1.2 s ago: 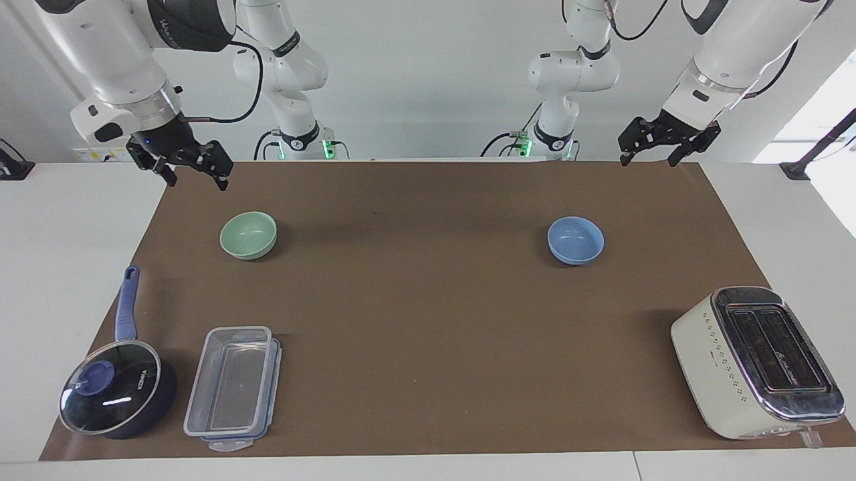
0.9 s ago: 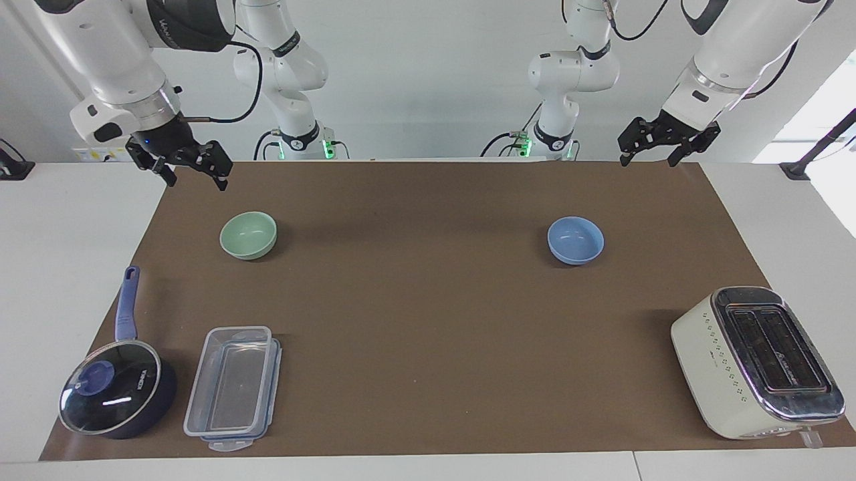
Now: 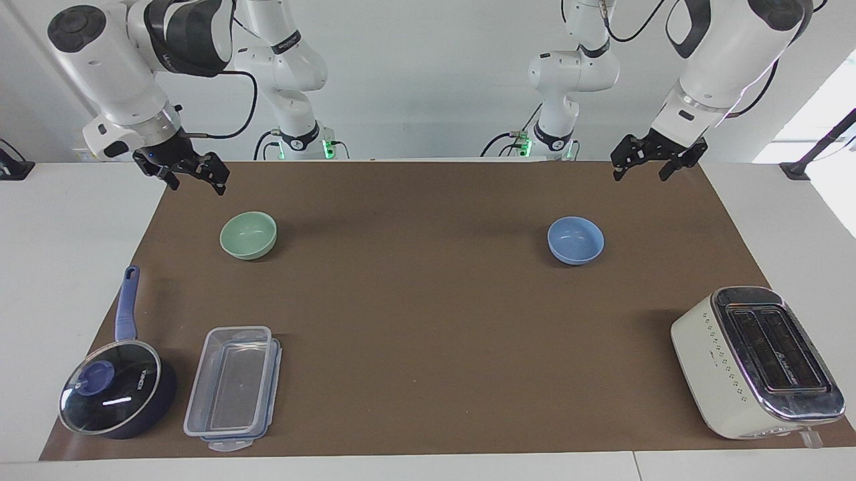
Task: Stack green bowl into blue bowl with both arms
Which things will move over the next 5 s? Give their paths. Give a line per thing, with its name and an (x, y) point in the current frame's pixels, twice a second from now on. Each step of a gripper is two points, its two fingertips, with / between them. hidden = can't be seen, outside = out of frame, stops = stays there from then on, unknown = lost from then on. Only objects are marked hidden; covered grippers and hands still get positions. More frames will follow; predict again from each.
green bowl: (247, 235) (247, 235) (247, 235) (247, 235) (247, 235) (247, 234) (246, 232) (228, 214) (244, 195) (311, 192) (386, 200)
blue bowl: (575, 240) (575, 240) (575, 240) (575, 240) (573, 236) (533, 228) (457, 220) (448, 229) stops
robot's left gripper: (619, 177)/(662, 177) (595, 219)/(631, 222) (584, 228)/(618, 232) (580, 230)/(611, 234) (586, 233)/(598, 234) (587, 235)/(589, 235) (480, 223)/(482, 223) (469, 231)/(471, 231) (467, 233)/(471, 233) (470, 216)/(500, 218) (593, 215)/(630, 216)
robot's right gripper: (177, 187)/(220, 192) (192, 197)/(230, 200) (189, 217)/(226, 219) (193, 229)/(228, 231) (204, 231)/(235, 233) (221, 236)/(229, 237) (222, 234)/(223, 234) (199, 216)/(200, 216) (213, 197)/(214, 196) (278, 193)/(280, 193) (358, 199)/(359, 199)

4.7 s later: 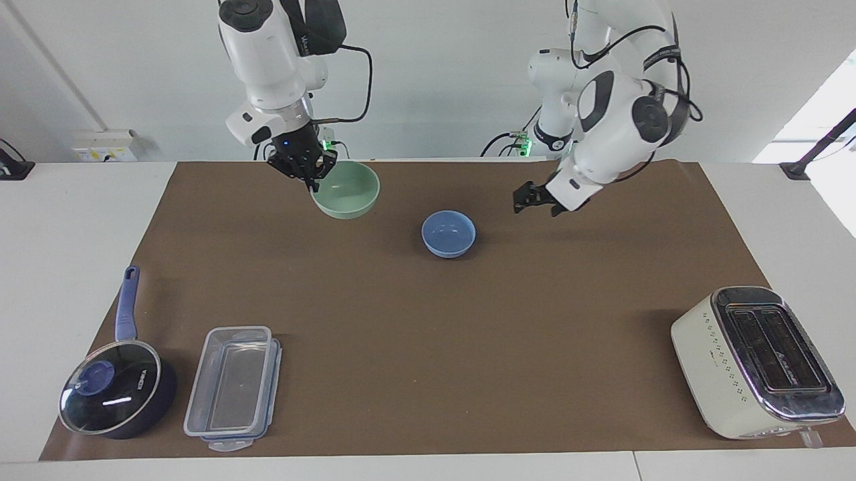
green bowl: (345, 190) (419, 209) (444, 222) (449, 220) (449, 220) (448, 230) stops
robot's left gripper: (517, 210)/(552, 213) (620, 206)/(660, 206) (639, 178)/(683, 178) (639, 186)/(683, 186) (649, 167)/(694, 166) (646, 172)/(690, 170) (633, 176)/(677, 176) (637, 167)/(682, 167) stops
robot's right gripper: (313, 189)/(314, 190) (388, 210)/(389, 210) (416, 227)/(417, 226) (423, 226)/(425, 226) (424, 227)/(426, 227) (415, 231)/(433, 227) (366, 231)/(405, 227) (293, 228)/(334, 229) (227, 198)/(272, 200) (173, 180)/(221, 183) (163, 168)/(214, 171)

